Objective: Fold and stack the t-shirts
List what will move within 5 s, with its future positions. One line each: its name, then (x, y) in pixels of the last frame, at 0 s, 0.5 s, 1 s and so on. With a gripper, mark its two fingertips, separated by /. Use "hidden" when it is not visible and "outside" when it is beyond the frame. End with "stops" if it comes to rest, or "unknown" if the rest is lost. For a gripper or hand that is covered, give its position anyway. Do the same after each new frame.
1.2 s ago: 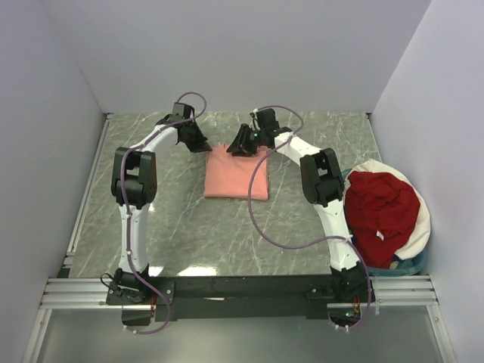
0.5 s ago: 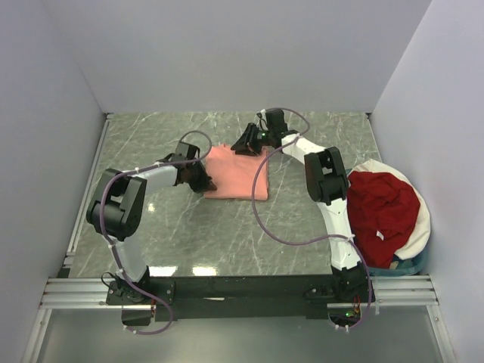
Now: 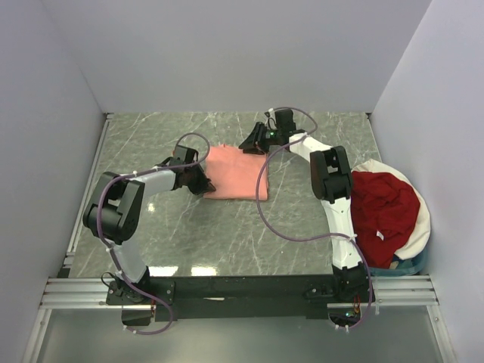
folded pink t-shirt: (237, 172) (237, 172) (237, 172) (237, 172) (234, 171) (207, 156) (168, 145) (144, 139) (140, 137) (135, 137) (133, 136)
robot's left gripper: (214, 188)/(214, 188) (208, 161)/(213, 158) (203, 168)/(214, 163) (208, 172)/(216, 168) (211, 171)/(211, 171) (185, 152)/(185, 152) (143, 145)/(143, 145) (121, 134)/(121, 134) (114, 134)/(114, 134) (110, 134)/(110, 134) (99, 132)/(117, 126)
robot's right gripper: (240, 148)/(243, 151) (248, 143)/(252, 146) (262, 143)/(267, 146) (263, 167)/(269, 170) (262, 174)/(268, 176) (269, 184)/(275, 185) (275, 187)/(281, 187) (279, 198)/(284, 198) stops

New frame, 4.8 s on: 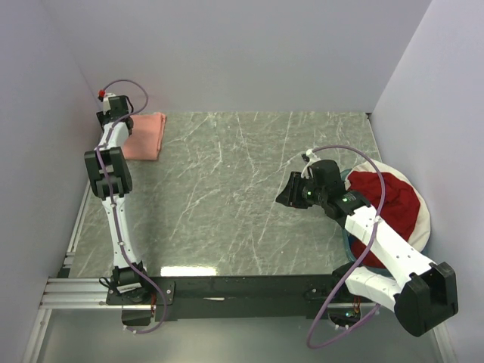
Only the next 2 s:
robot's left gripper: (105, 135)/(114, 132) (93, 121)/(113, 111) (110, 139)/(128, 122) (192, 168)/(215, 159) (206, 182)/(232, 180)
robot's right gripper: (276, 199)/(282, 200) (276, 199)/(282, 200) (277, 198)/(282, 198) (280, 197)/(286, 197) (287, 195)/(293, 196)

